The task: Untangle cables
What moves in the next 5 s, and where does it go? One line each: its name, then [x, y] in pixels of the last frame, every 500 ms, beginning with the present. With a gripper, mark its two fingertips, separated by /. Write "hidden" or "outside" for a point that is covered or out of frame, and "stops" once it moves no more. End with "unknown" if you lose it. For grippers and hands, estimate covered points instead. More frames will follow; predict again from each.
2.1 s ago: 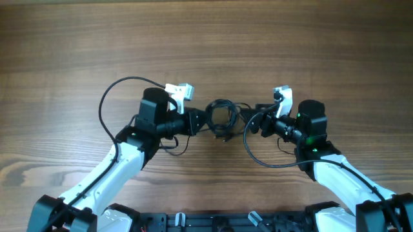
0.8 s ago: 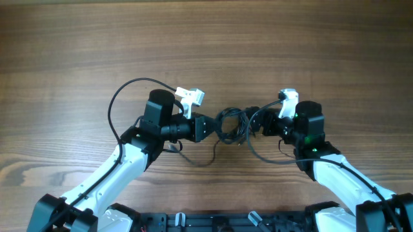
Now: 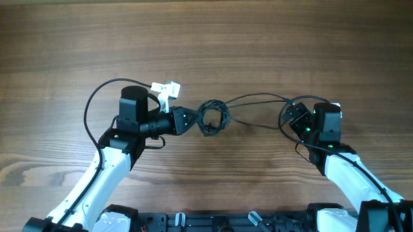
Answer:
black cable bundle: [223, 116] [215, 116] [217, 130] [221, 136] [230, 126] [237, 121] [237, 121] [237, 121] [236, 120] [233, 118] [229, 116]
robot's left gripper: [201, 115]/[201, 115] [190, 112]/[190, 112] [202, 126]/[202, 126] [211, 130]/[211, 130] [207, 123]/[210, 125] [213, 119]/[224, 119] [222, 124]/[230, 124] [218, 125]/[229, 122] [224, 120]/[224, 120] [215, 112]/[215, 112] [211, 112]/[211, 112]
robot's right gripper: [291, 109]/[308, 130] [272, 97]/[290, 107] [233, 126]/[243, 109] [228, 125]/[229, 124] [239, 110]/[240, 110] [242, 107]/[242, 107] [241, 107]/[241, 107] [241, 107]/[241, 107] [239, 107]/[239, 107] [239, 107]/[240, 107] [245, 104]/[254, 103]

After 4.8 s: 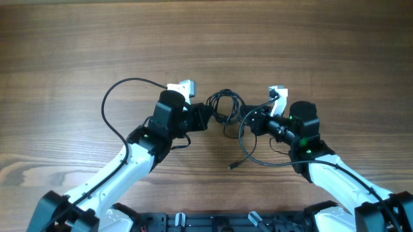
black cable bundle: [229, 115] [228, 119] [227, 119] [229, 120] [230, 122] [229, 121] [234, 114] [237, 119] stops
robot's left gripper: [212, 109]/[212, 109] [210, 111]/[210, 111] [210, 111]/[210, 111] [214, 114]/[214, 114] [218, 113]/[218, 113] [216, 115]/[216, 115] [205, 113]/[205, 113] [218, 127]/[218, 127] [221, 120]/[221, 120] [223, 116]/[223, 116] [223, 117]/[223, 117]
robot's right gripper: [242, 107]/[243, 107] [244, 103]/[250, 99] [217, 113]/[222, 112] [219, 107]/[224, 109] [216, 109]/[220, 110] [220, 106]/[220, 106] [239, 92]/[239, 92] [272, 80]/[272, 85] [259, 96]/[262, 99] [235, 114]/[240, 113] [228, 119]/[234, 116]

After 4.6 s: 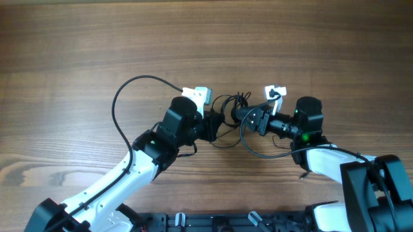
black cable bundle: [237, 117] [239, 116] [241, 115] [242, 117] [239, 126] [235, 134] [228, 138] stops
robot's left gripper: [223, 116]/[223, 116] [224, 117]/[224, 117] [218, 122]/[218, 122] [227, 129]/[227, 129] [231, 128]/[231, 128] [230, 131]/[242, 138] [201, 132]/[229, 131] [214, 124]/[233, 125] [226, 138]/[236, 129] [230, 137]/[235, 133] [231, 137]/[233, 135]
robot's right gripper: [236, 111]/[241, 109] [228, 118]/[231, 116] [246, 99]/[246, 99] [263, 89]/[263, 89] [284, 90]/[285, 90] [272, 83]/[286, 91] [267, 89]/[283, 99] stops

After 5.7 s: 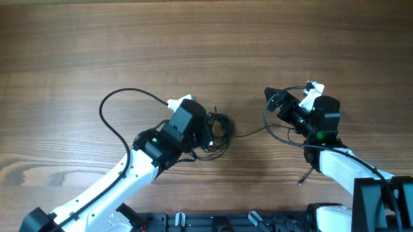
black cable bundle: [217, 134] [211, 135] [202, 137] [200, 135] [202, 135] [203, 135] [203, 135] [203, 135] [203, 135] [201, 135] [199, 136]
robot's left gripper: [209, 129]/[209, 129] [192, 144]/[204, 142] [159, 141]/[166, 139] [173, 137]/[187, 130] [175, 134]/[187, 127] [175, 132]/[188, 125] [180, 133]/[193, 127] [175, 132]/[188, 128] [180, 132]/[192, 127] [186, 130]/[186, 130] [192, 123]/[192, 123]
robot's right gripper: [267, 90]/[284, 100] [267, 90]/[284, 100] [266, 93]/[284, 103] [266, 97]/[283, 108] [259, 100]/[278, 107] [236, 111]/[257, 113] [237, 110]/[258, 113] [237, 110]/[258, 113] [237, 110]/[258, 113] [237, 110]/[258, 113] [224, 121]/[240, 116]

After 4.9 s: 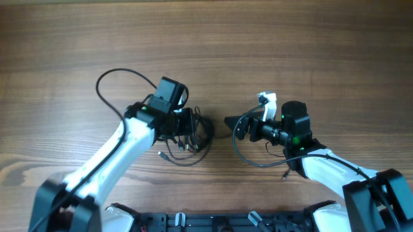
black cable bundle: [197, 135] [206, 138] [214, 141] [219, 142] [219, 132] [220, 124] [217, 122] [215, 118] [214, 111] [215, 107] [220, 111]
robot's left gripper: [189, 126]/[189, 126] [201, 120]/[201, 120] [192, 128]/[192, 128] [192, 117]/[193, 117] [175, 119]/[203, 109] [200, 133]/[223, 117] [212, 127]/[213, 126] [195, 122]/[196, 122] [195, 110]/[195, 110] [203, 107]/[203, 107] [216, 115]/[217, 114]
robot's right gripper: [226, 119]/[243, 115] [212, 130]/[223, 119] [222, 127]/[222, 127] [227, 133]/[227, 132] [230, 115]/[230, 115] [233, 110]/[233, 110] [231, 114]/[231, 114] [228, 116]/[236, 111] [236, 110]/[243, 102] [238, 112]/[245, 104] [241, 107]/[250, 104]

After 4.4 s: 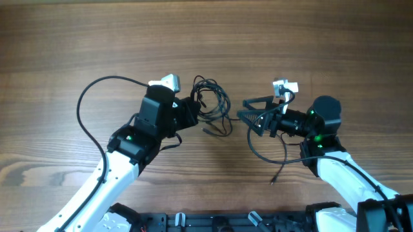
black cable bundle: [214, 106] [219, 110] [224, 114] [228, 117] [224, 121] [225, 118] [229, 110] [231, 111] [233, 117] [232, 116] [231, 111]
robot's left gripper: [199, 105]/[199, 105] [214, 113]/[215, 113] [231, 114]/[231, 114] [232, 112]/[232, 112] [223, 127]/[223, 127] [225, 120]/[225, 120] [221, 111]/[221, 112] [227, 112]/[227, 112] [232, 124]/[233, 124] [216, 118]/[216, 118] [216, 112]/[216, 112]
robot's right gripper: [238, 113]/[244, 103] [240, 109]/[249, 104] [244, 105]/[255, 105] [235, 108]/[246, 105] [242, 109]/[256, 112] [257, 96]/[274, 103] [246, 104]/[261, 100] [251, 104]/[268, 104] [266, 103]/[286, 115] [254, 97]/[272, 99] [245, 107]/[261, 101]

